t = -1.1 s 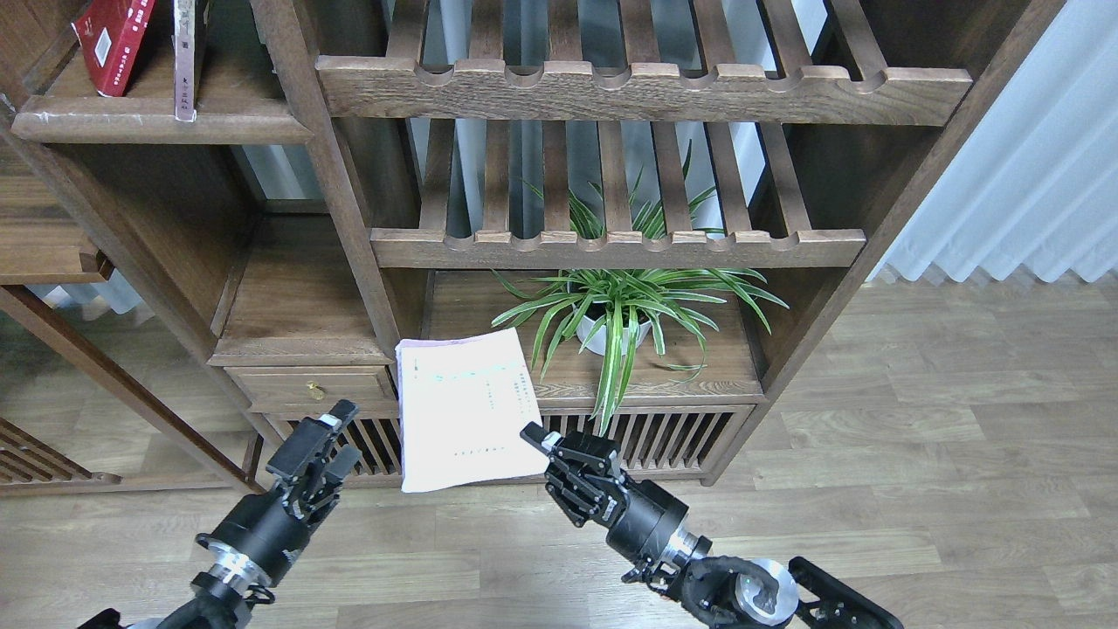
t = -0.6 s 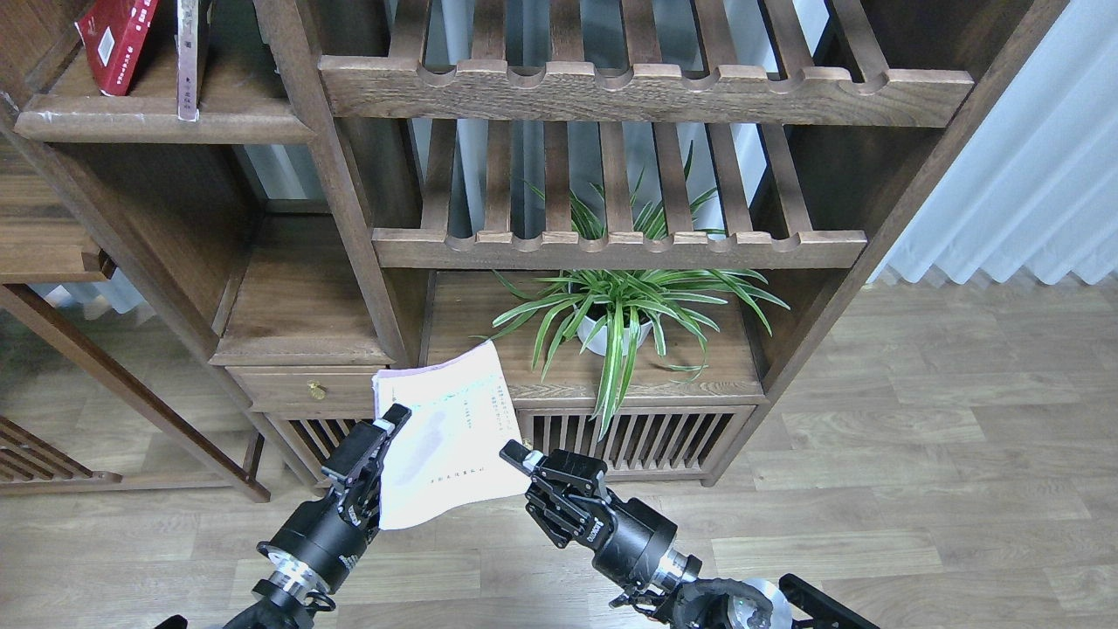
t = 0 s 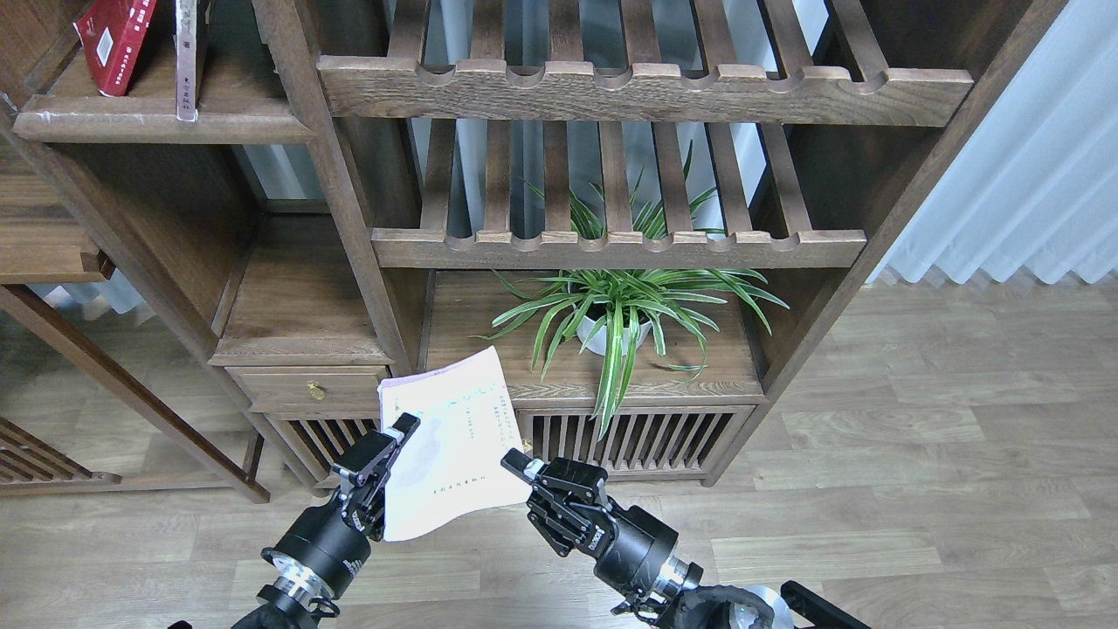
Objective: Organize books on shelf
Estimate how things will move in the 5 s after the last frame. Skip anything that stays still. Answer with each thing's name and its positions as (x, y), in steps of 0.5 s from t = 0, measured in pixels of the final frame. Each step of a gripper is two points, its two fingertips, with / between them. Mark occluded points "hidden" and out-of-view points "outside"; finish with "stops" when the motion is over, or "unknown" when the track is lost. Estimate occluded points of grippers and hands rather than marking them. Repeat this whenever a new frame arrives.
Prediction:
white paperback book: (452, 444) (367, 364) (250, 253) (123, 138) (7, 28) hidden hidden hidden (82, 33) stops
robot's left gripper: (432, 424)/(436, 427) (376, 412)/(381, 415) (231, 261)/(237, 266) (21, 69)/(30, 76) outside outside outside outside outside outside (167, 53)/(184, 154)
robot's right gripper: (495, 469)/(492, 471) (543, 445)/(495, 500) (565, 463)/(518, 515) (572, 463)/(524, 512) (581, 451)/(532, 498) (580, 452)/(530, 499) (581, 455)/(531, 501) (584, 464)/(534, 511) (593, 459)/(542, 503) (590, 452)/(540, 496) (574, 424)/(523, 471)

